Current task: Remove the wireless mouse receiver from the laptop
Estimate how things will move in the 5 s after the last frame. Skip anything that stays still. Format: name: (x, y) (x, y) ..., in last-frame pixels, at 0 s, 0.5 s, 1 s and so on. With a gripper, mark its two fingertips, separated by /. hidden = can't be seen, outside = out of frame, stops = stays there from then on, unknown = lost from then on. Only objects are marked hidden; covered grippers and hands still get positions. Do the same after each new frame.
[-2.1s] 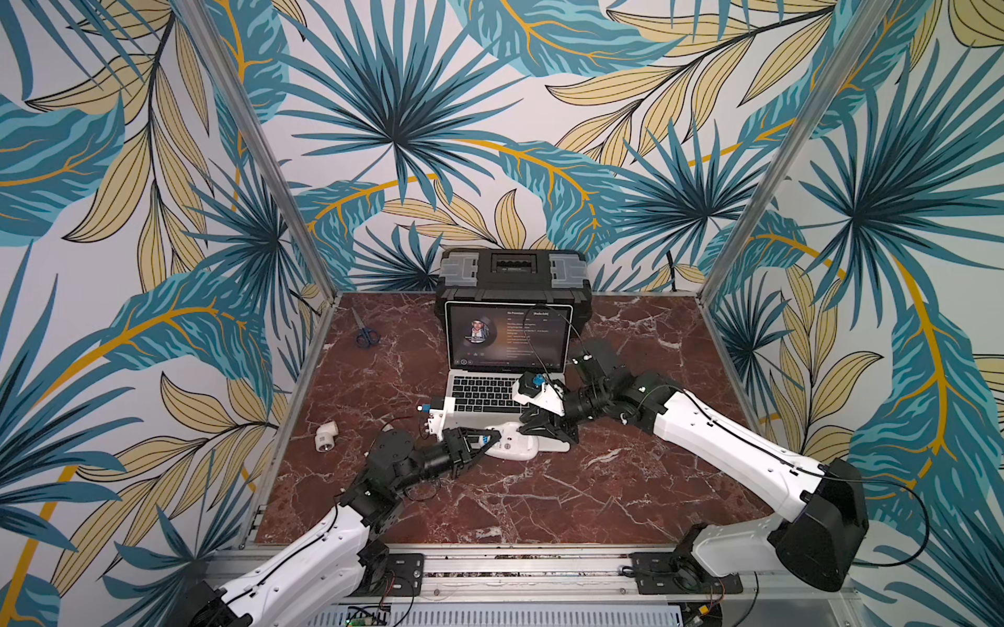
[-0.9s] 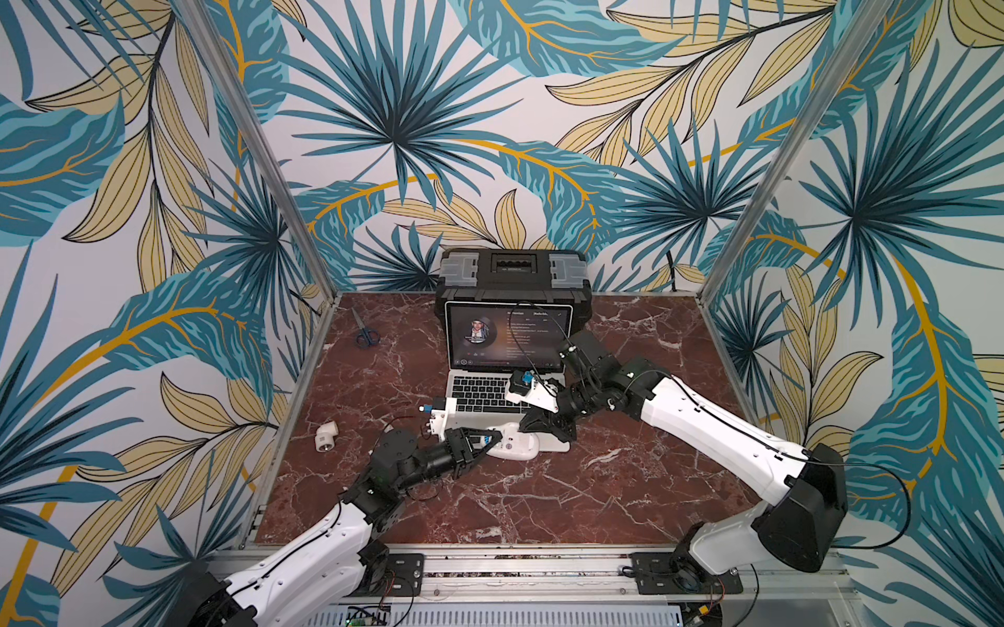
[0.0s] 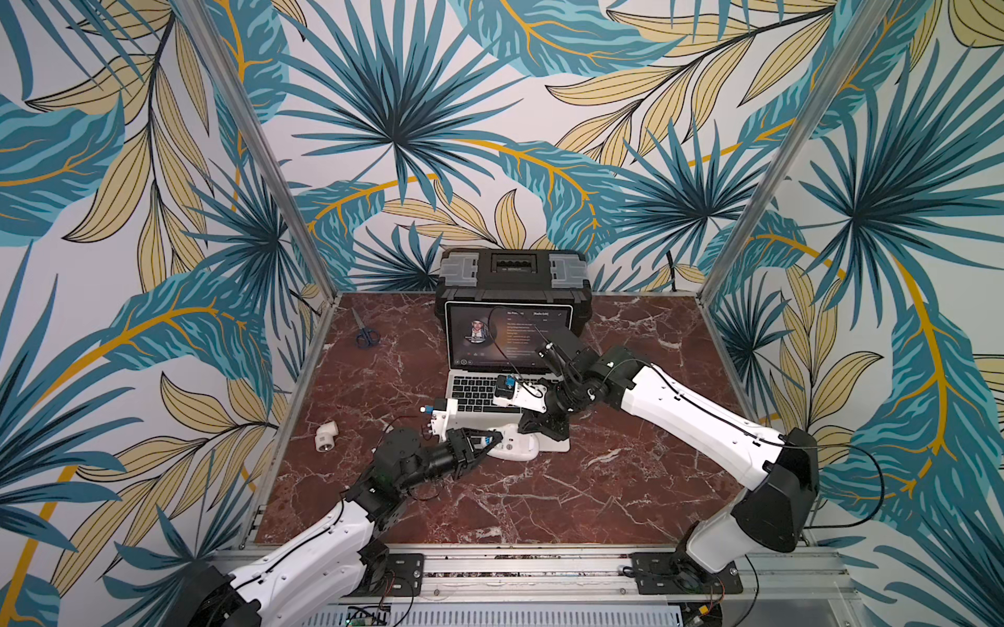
white wireless mouse: (511, 445) (511, 447) (513, 447) (516, 437) (516, 437) (516, 437) (516, 436) (519, 428) (527, 413) (529, 415) (530, 405)
small black USB receiver: (519, 433) (522, 436) (525, 439) (525, 425) (525, 427) (524, 428) (524, 426) (529, 418) (539, 404) (541, 409) hidden
robot's left gripper: (498, 440)/(500, 436) (498, 441)/(500, 436) (499, 441)/(501, 436) (501, 434)/(502, 430) (501, 433)/(503, 429) (501, 433)/(503, 429) (501, 433)/(503, 429) (505, 427)/(507, 423) (514, 409)/(516, 406) (516, 410)/(518, 406) (516, 400)/(517, 397)
robot's right gripper: (522, 429)/(522, 427) (527, 433)/(527, 424) (529, 440)/(531, 414) (533, 443)/(533, 416) (524, 438)/(523, 417) (523, 437)/(522, 421) (519, 433)/(521, 403) (537, 367)/(547, 362) (532, 372)/(529, 381) (532, 386)/(531, 396) (533, 391)/(533, 402)

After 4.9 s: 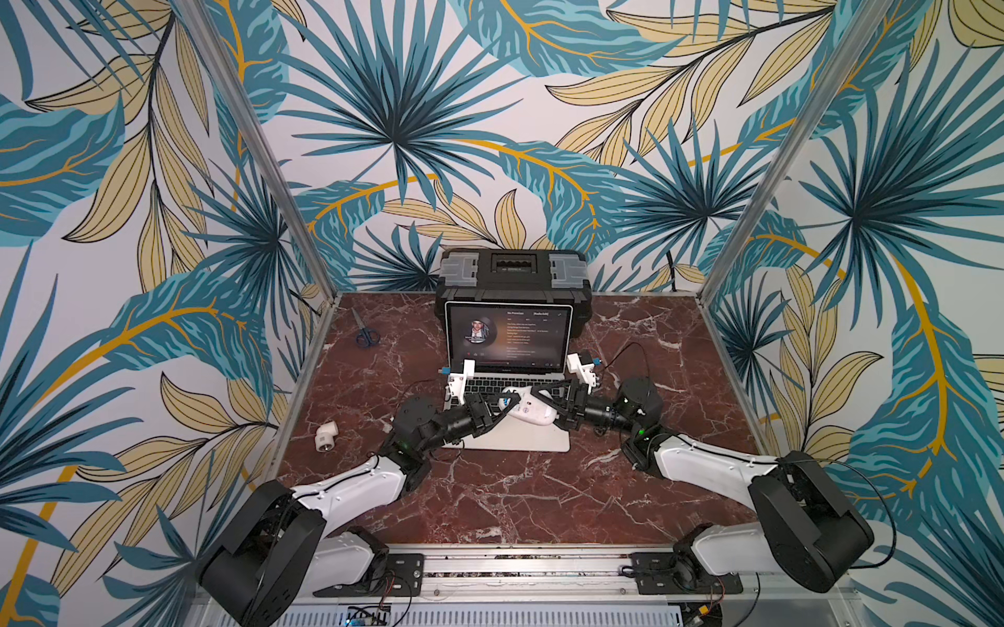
white wireless mouse: (530, 406) (530, 403) (528, 401) (533, 394) (552, 376) (588, 393) (595, 408) stops
robot's left gripper: (516, 400)/(517, 397) (517, 399)/(518, 395) (516, 396)/(518, 393) (514, 394)/(516, 391) (464, 370)/(475, 361) (393, 386)/(431, 378) (384, 395)/(424, 388) (379, 393)/(419, 385) (369, 396)/(412, 388) (380, 387)/(420, 389) (381, 368)/(420, 370)
robot's right gripper: (533, 391)/(533, 403) (533, 395)/(533, 403) (535, 385)/(535, 391) (534, 384)/(533, 389) (561, 363)/(565, 367) (598, 380)/(607, 372) (588, 404)/(591, 395) (580, 416)/(586, 398) (587, 397)/(617, 372) (632, 382)/(672, 382) (635, 370)/(673, 373)

